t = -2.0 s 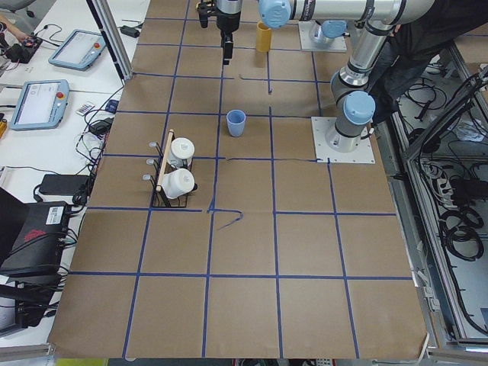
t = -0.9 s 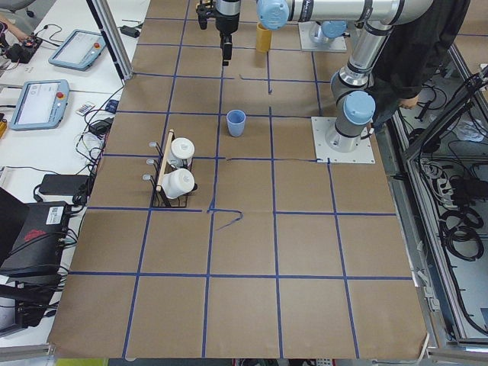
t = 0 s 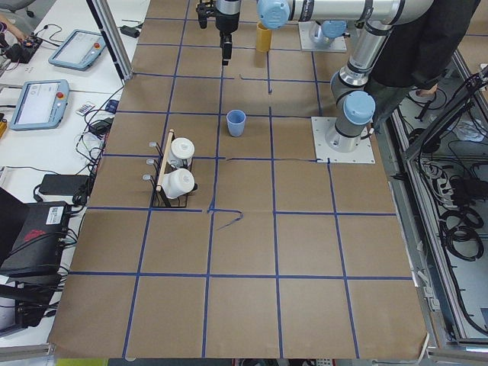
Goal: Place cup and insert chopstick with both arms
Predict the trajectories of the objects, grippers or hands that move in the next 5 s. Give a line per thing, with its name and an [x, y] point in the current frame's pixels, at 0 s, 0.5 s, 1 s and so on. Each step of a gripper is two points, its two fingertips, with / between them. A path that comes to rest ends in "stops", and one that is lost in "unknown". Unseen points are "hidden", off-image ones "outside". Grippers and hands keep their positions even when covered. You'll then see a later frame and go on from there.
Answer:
light blue cup: [236, 124] [236, 124] [236, 124] [236, 124] [236, 124] [236, 124] [236, 124] [236, 122] [227, 105] [218, 87] [208, 70]
left gripper: [225, 66]/[226, 60] [226, 72]/[227, 67] [228, 79]/[228, 73] [230, 94]/[231, 89] [232, 113]/[233, 107] [234, 125]/[235, 120] [235, 128]/[235, 124] [235, 130]/[235, 125] [227, 111]/[227, 107] [219, 92]/[219, 88] [210, 74]/[211, 70]
right gripper: outside outside outside outside outside [263, 14]/[272, 3] [268, 18]/[276, 8] [272, 22]/[280, 13] [273, 22]/[279, 15] stops

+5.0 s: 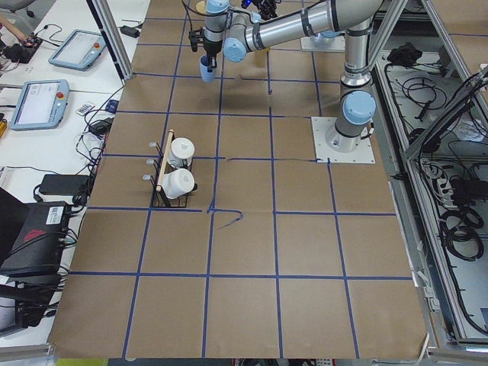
pink chopstick: hidden hidden hidden hidden [251, 11] hidden hidden hidden hidden hidden [204, 46]
left gripper: [210, 72]/[210, 69] [207, 72]/[207, 69] [204, 72]/[205, 68] [202, 70]/[203, 66] [200, 69]/[202, 64] [200, 72]/[202, 67] [200, 78]/[202, 72] [206, 79]/[207, 73] [215, 73]/[216, 68] [218, 70]/[219, 65] [220, 68]/[220, 63]
right gripper: [274, 20]/[277, 18] [273, 18]/[275, 16] outside outside outside outside outside outside [206, 20]/[209, 18] [204, 25]/[206, 22] [202, 25]/[205, 22]

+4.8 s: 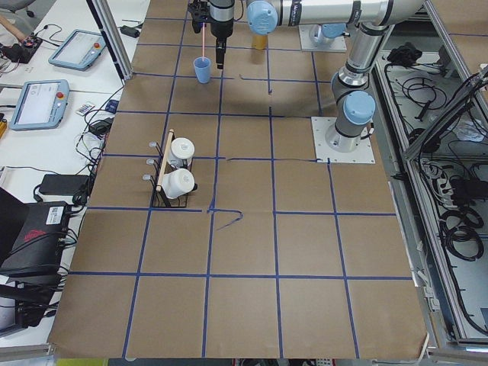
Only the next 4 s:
pink chopstick: [204, 43] [205, 50] [207, 58] [208, 64] stops
right gripper: [203, 27]/[205, 24] [201, 24]/[206, 19] [200, 21]/[207, 14] [199, 18]/[207, 10] outside outside outside outside outside

